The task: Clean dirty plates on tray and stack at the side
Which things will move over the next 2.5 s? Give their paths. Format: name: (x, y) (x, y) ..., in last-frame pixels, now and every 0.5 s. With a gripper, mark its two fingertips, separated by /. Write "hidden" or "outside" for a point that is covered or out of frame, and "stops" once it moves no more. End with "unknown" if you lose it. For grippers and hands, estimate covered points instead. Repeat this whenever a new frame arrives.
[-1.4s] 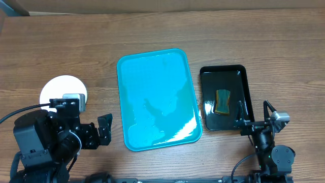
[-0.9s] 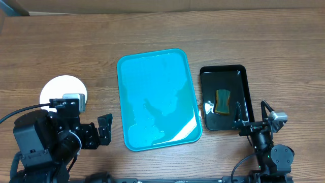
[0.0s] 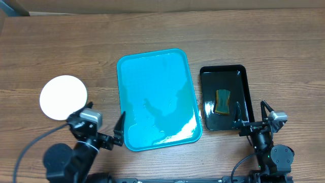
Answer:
robot's left gripper: (93, 103)/(123, 112) (104, 107)/(131, 117) (108, 105)/(133, 114) stops

